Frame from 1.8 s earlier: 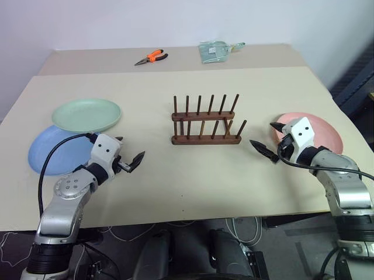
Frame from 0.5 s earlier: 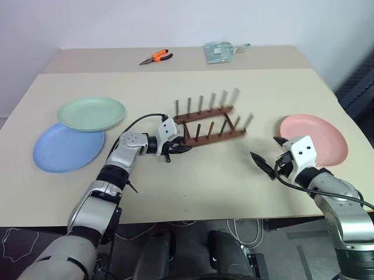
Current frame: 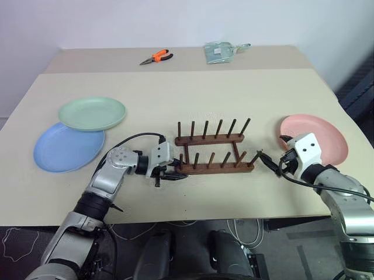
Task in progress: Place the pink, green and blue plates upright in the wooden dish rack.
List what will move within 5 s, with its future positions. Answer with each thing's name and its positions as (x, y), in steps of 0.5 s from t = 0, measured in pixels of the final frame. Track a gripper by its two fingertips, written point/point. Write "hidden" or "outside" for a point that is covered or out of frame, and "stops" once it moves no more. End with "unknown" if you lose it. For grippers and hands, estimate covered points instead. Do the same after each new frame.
wooden dish rack: (216, 149) (211, 149) (215, 139) (214, 134) (212, 128) (212, 126) stops
pink plate: (314, 140) (308, 137) (314, 141) (314, 140) (314, 140) (306, 130) (277, 110) (248, 89) (246, 106) (248, 108) (250, 108)
left gripper: (183, 163)/(188, 176) (166, 173)/(168, 181) (193, 163)/(195, 168) (192, 159)/(197, 170) (191, 154)/(200, 173) (189, 151)/(200, 172) (184, 146)/(196, 166) (179, 140)/(192, 160) (165, 127)/(181, 144) (104, 118)/(113, 130) (78, 121)/(80, 130)
right gripper: (279, 136)/(257, 151) (273, 172)/(269, 178) (244, 159)/(240, 162) (267, 152)/(261, 156) (290, 145)/(283, 151) (290, 133)/(285, 137) (270, 109)/(265, 111) (250, 85)/(245, 84) (275, 63)/(254, 73) (228, 77)/(207, 106) (185, 101)/(172, 137)

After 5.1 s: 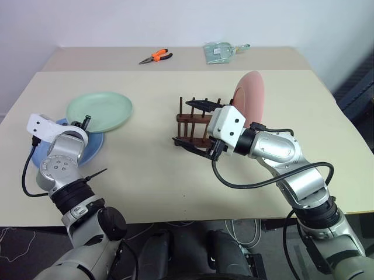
pink plate: (250, 108) (250, 108) (243, 107) stops
green plate: (99, 112) (155, 60) (179, 58) (188, 62) (206, 71) (213, 91) (214, 106) stops
blue plate: (68, 144) (67, 143) (63, 146) (63, 146) (61, 147) (61, 147) (61, 147) (61, 147) (58, 144) (110, 90) (163, 57)
left gripper: (81, 123)/(83, 131) (124, 58)/(128, 64) (148, 51)/(150, 57) (89, 10)/(63, 23) (140, 118)/(158, 129) (160, 132)/(176, 146) (161, 135)/(181, 152) (63, 125)/(63, 146) (44, 159)/(48, 167) (73, 90)/(77, 97) (125, 41)/(127, 48)
right gripper: (185, 102)/(172, 138) (186, 85)/(174, 121) (182, 97)/(182, 106) (186, 96)/(186, 103) (202, 95)/(196, 97) (211, 103)/(205, 104) (222, 78)/(198, 97) (167, 80)/(157, 120) (157, 107)/(153, 145) (161, 107)/(158, 143) (150, 88)/(150, 103)

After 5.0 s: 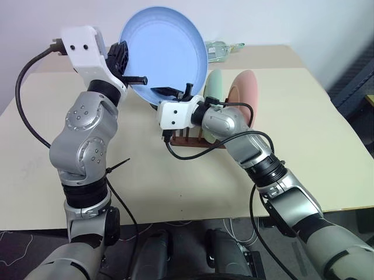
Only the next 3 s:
blue plate: (163, 57) (153, 61) (163, 57) (171, 77) (183, 96) (186, 101) (186, 103)
left gripper: (125, 41)/(127, 48) (82, 2)/(54, 16) (90, 99)/(106, 106) (108, 129)/(131, 136) (133, 137)/(153, 148) (142, 138)/(161, 150) (144, 135)/(162, 149)
right gripper: (150, 88)/(150, 103) (147, 95)/(148, 101) (169, 82)/(153, 84) (175, 82)/(161, 83) (188, 88)/(176, 88) (190, 75)/(168, 79) (211, 37)/(186, 55)

